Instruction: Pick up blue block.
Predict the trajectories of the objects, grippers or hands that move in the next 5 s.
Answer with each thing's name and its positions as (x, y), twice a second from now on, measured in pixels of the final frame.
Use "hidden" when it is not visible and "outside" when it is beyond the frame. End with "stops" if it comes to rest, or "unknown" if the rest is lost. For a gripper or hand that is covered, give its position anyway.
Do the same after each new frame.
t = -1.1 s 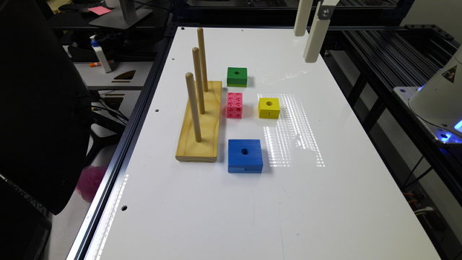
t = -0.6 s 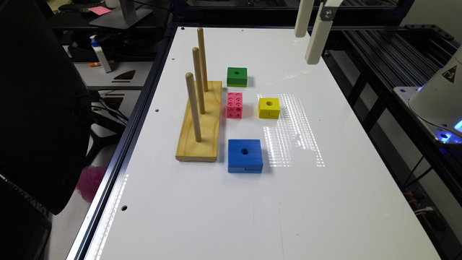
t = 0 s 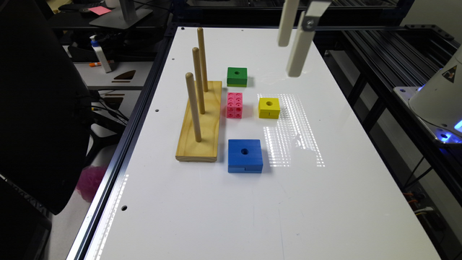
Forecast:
gripper: (284, 57) (274, 65) (268, 91) (265, 106) (260, 116) (257, 128) (254, 143) (252, 142) (251, 141) (252, 148) (247, 147)

